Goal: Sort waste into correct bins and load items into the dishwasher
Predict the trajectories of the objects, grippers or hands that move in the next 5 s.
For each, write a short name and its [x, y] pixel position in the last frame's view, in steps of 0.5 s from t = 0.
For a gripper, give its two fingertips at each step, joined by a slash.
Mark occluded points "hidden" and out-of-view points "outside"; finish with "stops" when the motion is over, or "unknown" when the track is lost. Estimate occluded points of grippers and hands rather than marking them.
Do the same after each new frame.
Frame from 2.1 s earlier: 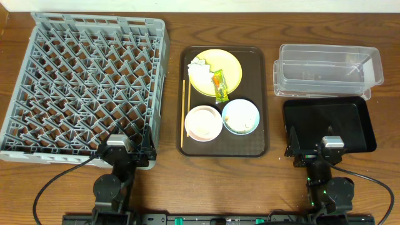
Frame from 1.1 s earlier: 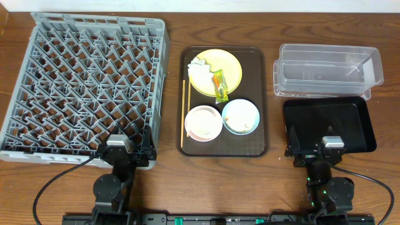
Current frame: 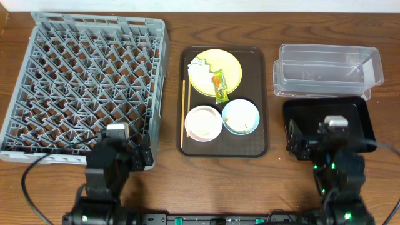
crumpled white napkin: [200, 71] [200, 71] [200, 71] [200, 70] [199, 69] [228, 69] [291, 70] hidden hidden [312, 77] [312, 77]
green and orange snack wrapper: [219, 86] [219, 86] [219, 86] [219, 86] [219, 86] [220, 87] [221, 87] [222, 88] [221, 87] [219, 87] [264, 78]
robot's right gripper: [292, 120]/[326, 121] [280, 101]/[312, 93] [219, 74]/[246, 56] [195, 80]/[212, 69] [197, 71]/[207, 64] [213, 70]/[213, 70] [310, 44]/[310, 44] [283, 44]/[313, 47] [213, 77]/[236, 71] [217, 87]/[227, 85] [256, 55]/[256, 55]

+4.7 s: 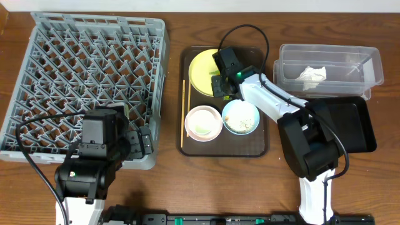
green and orange snack wrapper: [220, 86] [286, 73] hidden hidden [298, 72] stops
light blue bowl: [241, 117] [241, 117] [241, 117] [241, 117] [241, 117] [241, 117] hidden hidden hidden [318, 109] [333, 108]
rice and food scraps: [240, 119] [240, 119] [240, 119] [240, 119] hidden hidden hidden hidden hidden [321, 126] [332, 132]
robot's right gripper: [223, 86]/[223, 86] [298, 53]/[298, 53] [307, 53]/[324, 71] [234, 104]/[253, 95] [227, 136]/[236, 128] [234, 136]/[236, 134] [239, 117]/[239, 117] [283, 108]/[283, 108] [307, 105]/[307, 105] [321, 97]/[321, 97] [343, 99]/[343, 99]

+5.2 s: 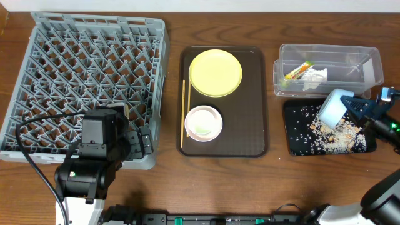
light blue bowl: [335, 108] [323, 114] [315, 111] [297, 102] [256, 104] [241, 110] stops
white cup: [202, 122] [202, 122] [202, 122] [202, 122] [202, 122] [202, 122] [202, 122] [208, 115] [217, 82] [216, 80] [214, 84]
robot's left gripper: [118, 136]/[150, 132] [118, 136]/[150, 132] [118, 136]/[150, 132] [118, 136]/[150, 132] [118, 136]/[150, 132] [118, 136]/[150, 132] [118, 136]/[150, 132] [118, 136]/[150, 132] [158, 104]/[181, 102] [191, 85]/[199, 90] [199, 87]/[203, 95]
robot's right gripper: [342, 98]/[342, 98] [334, 103]/[334, 103] [334, 104]/[334, 104] [305, 96]/[305, 96] [242, 109]/[242, 109] [229, 122]/[238, 116] [213, 114]/[222, 108] [214, 112]/[214, 112] [224, 76]/[224, 76] stops

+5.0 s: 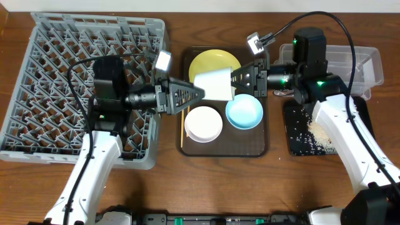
white cup: [214, 84] [211, 89] [208, 92] [208, 92] [193, 91] [156, 92] [119, 102] [104, 108] [102, 107] stops
robot's left gripper: [199, 87]/[203, 95] [212, 90]/[215, 99] [213, 89]/[215, 98] [213, 90]/[215, 97] [196, 81]/[200, 88] [152, 86]/[164, 83] [91, 111]/[111, 103] [90, 111]/[109, 103] [88, 115]/[116, 104] [106, 102]/[138, 95] [201, 126]/[201, 127]
robot's right gripper: [224, 79]/[224, 79] [220, 83]/[220, 83] [216, 86]/[216, 86] [216, 87]/[216, 86] [229, 83]/[229, 82] [248, 87]/[250, 87] [272, 100]/[276, 100] [279, 100]/[283, 100] [279, 100]/[284, 100] [276, 101]/[287, 100] [284, 101]/[296, 101]

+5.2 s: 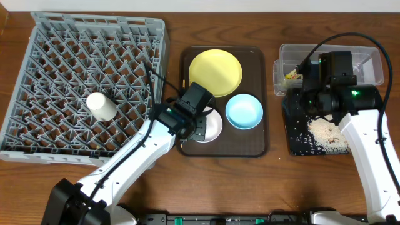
pale pink bowl: [203, 124] [203, 124] [203, 124] [203, 124] [202, 126] [202, 128] hidden [130, 46] [112, 51] [107, 60] [105, 65]
robot's left gripper: [194, 128]/[195, 128] [182, 127]/[182, 127] [177, 123]/[194, 121] [209, 123]/[225, 133] [214, 136]/[223, 143] [221, 134]/[221, 134] [169, 69]/[169, 69] [124, 30]/[124, 30] [109, 43]/[109, 43] [96, 55]/[95, 44] [83, 74]/[85, 57]

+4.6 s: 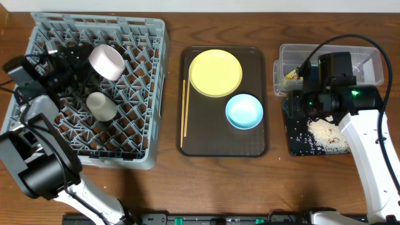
light blue bowl: [244, 111] [244, 111] [244, 111] [244, 111] [237, 104] [195, 83] [145, 60] [143, 49] [145, 46] [147, 43] [143, 41]
robot's left gripper: [95, 60]/[92, 47] [76, 68]/[81, 52] [148, 70]/[173, 64] [234, 102]/[253, 124] [245, 126]/[246, 128] [208, 69]/[208, 69] [149, 54]/[149, 54] [141, 35]/[142, 34] [135, 23]/[135, 23] [149, 27]/[149, 26] [145, 27]/[145, 26]
robot's right gripper: [284, 105]/[296, 105] [284, 105]/[296, 105] [296, 105]/[314, 108] [315, 107]/[335, 113] stops

